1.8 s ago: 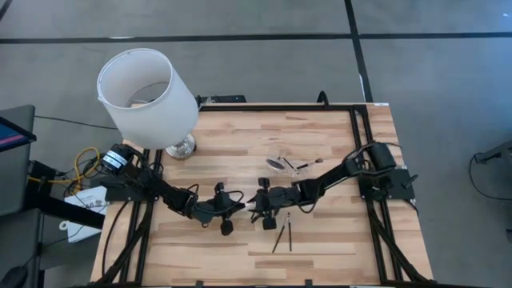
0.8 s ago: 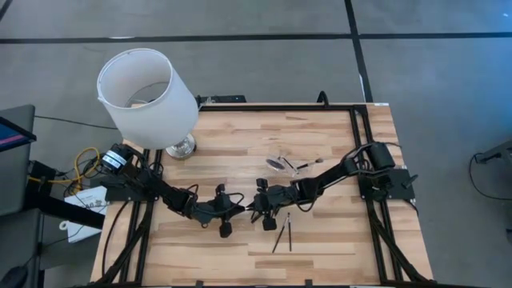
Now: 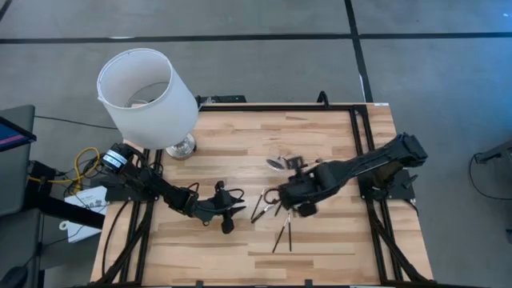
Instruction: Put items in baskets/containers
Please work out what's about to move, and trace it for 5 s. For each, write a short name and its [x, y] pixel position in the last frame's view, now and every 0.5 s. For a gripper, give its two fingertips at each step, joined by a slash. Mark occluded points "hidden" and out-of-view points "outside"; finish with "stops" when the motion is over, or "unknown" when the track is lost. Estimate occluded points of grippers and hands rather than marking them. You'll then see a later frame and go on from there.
thin black makeup brush: [278, 182] hidden hidden [296, 158] stops
thin black makeup brush: [258, 204] [258, 204] [258, 204] [258, 204] [258, 204] [257, 204] [254, 206] [252, 208] [249, 207] [247, 205] [245, 204]
robot's left gripper: [244, 201]/[246, 206] [244, 201]/[246, 206] [244, 201]/[246, 206] [246, 200]/[247, 204] [255, 197]/[257, 202] [263, 197]/[265, 201] [260, 202]/[262, 206] [251, 199]/[253, 204] [250, 201]/[252, 205] [248, 203]/[249, 204] [244, 200]/[246, 205]
robot's right gripper: [290, 185]/[290, 185] [306, 159]/[306, 159] [303, 156]/[302, 153] [297, 162]/[297, 158] [284, 200]/[284, 195] [283, 204]/[283, 199] stops

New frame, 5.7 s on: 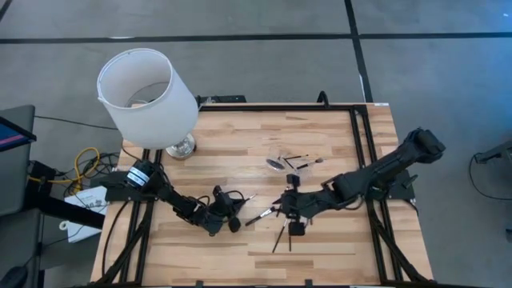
thin black makeup brush: [242, 203] [244, 203] [246, 202] [247, 204] [247, 205] [247, 205] [258, 191] [273, 180] [282, 173] hidden hidden
robot's left gripper: [240, 202]/[241, 202] [241, 204]/[241, 204] [241, 204]/[241, 204] [242, 206]/[242, 206] [243, 206]/[243, 206] [243, 205]/[243, 207] [243, 193]/[245, 199] [241, 193]/[242, 198] [234, 188]/[236, 192] stops
robot's right gripper: [273, 209]/[272, 204] [255, 211]/[255, 204] [250, 208]/[249, 200] [250, 206]/[250, 203] [250, 206]/[250, 203] [249, 206]/[249, 205] [271, 192]/[271, 191] [311, 163]/[311, 163] [302, 146]/[302, 146] [298, 145]/[298, 145] [296, 147]/[293, 143]

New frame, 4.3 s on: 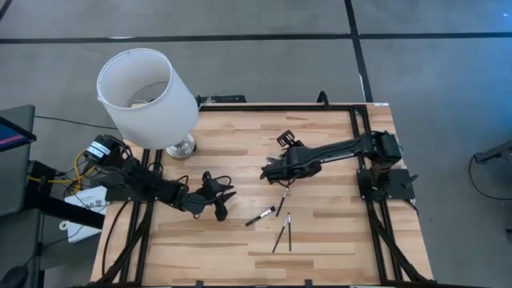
wide black and silver makeup brush: [261, 216] [261, 216] [261, 216] [261, 216] [261, 216] [261, 218] [255, 217] [247, 212] [242, 211] stops
robot's left gripper: [234, 188]/[236, 192] [234, 188]/[236, 192] [237, 195]/[239, 200] [251, 208]/[252, 213] [260, 210]/[261, 216] [260, 216]/[261, 222] [254, 218]/[254, 220] [247, 213]/[247, 215] [239, 212]/[239, 213] stops
robot's right gripper: [298, 144]/[298, 144] [296, 146]/[294, 144] [300, 159]/[299, 154] [291, 190]/[291, 185] [280, 207]/[280, 202] [271, 210]/[271, 204] [263, 214]/[263, 208] [256, 221]/[258, 210] [249, 213]/[251, 205] [242, 217]/[243, 209] [242, 215]/[243, 213]

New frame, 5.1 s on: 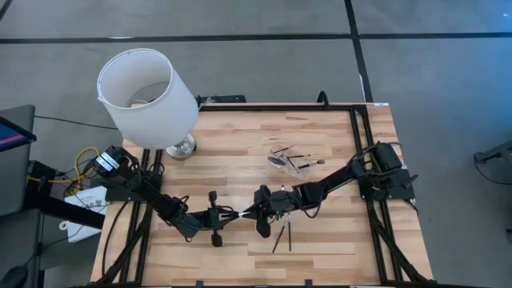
wide black and silver makeup brush: [242, 214] hidden hidden hidden hidden hidden hidden [304, 166] stops
robot's left gripper: [239, 213]/[239, 216] [239, 208]/[240, 212] [241, 209]/[241, 213] [241, 207]/[242, 211] [241, 207]/[242, 211] [241, 207]/[242, 211] [241, 207]/[242, 212] [241, 206]/[242, 210] [243, 200]/[244, 204] stops
robot's right gripper: [243, 216]/[243, 215] [252, 212]/[252, 211] [305, 179]/[306, 177] [310, 168]/[310, 166] [307, 172]/[308, 168] [301, 180]/[304, 170] [282, 211]/[289, 203] [284, 205]/[292, 199] [281, 206]/[289, 201] [278, 199]/[285, 197] [278, 195]/[285, 193]

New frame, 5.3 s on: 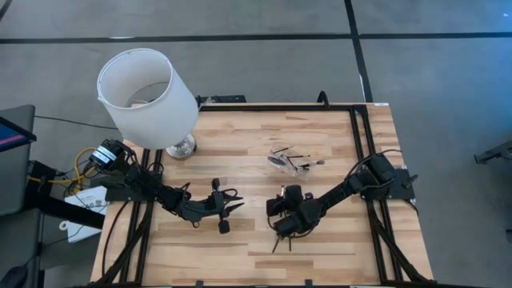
small black and silver makeup brush: [282, 202] hidden hidden hidden hidden [291, 163] [296, 152] [290, 153] stops
robot's right gripper: [277, 195]/[284, 194] [277, 192]/[282, 191] [266, 189]/[268, 188] [261, 188]/[262, 188] [260, 184]/[260, 183] [292, 150]/[292, 150] [294, 139]/[294, 139] [288, 141]/[288, 140] [285, 143]/[288, 142] [267, 174]/[269, 171] [292, 211]/[294, 209]

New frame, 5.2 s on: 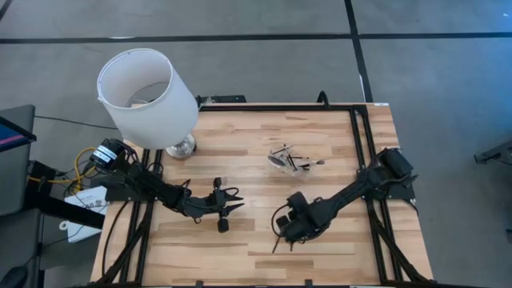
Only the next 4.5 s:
slender black makeup brush: [294, 232] [294, 232] [294, 232] [300, 166] [300, 164] stops
robot's right gripper: [293, 214]/[296, 212] [294, 217]/[297, 216] [294, 213]/[294, 213] [292, 157]/[292, 157] [296, 145]/[296, 145] [296, 151]/[296, 151] [287, 165]/[291, 162] [282, 222]/[283, 217] [279, 226]/[280, 221] [285, 233]/[285, 228]

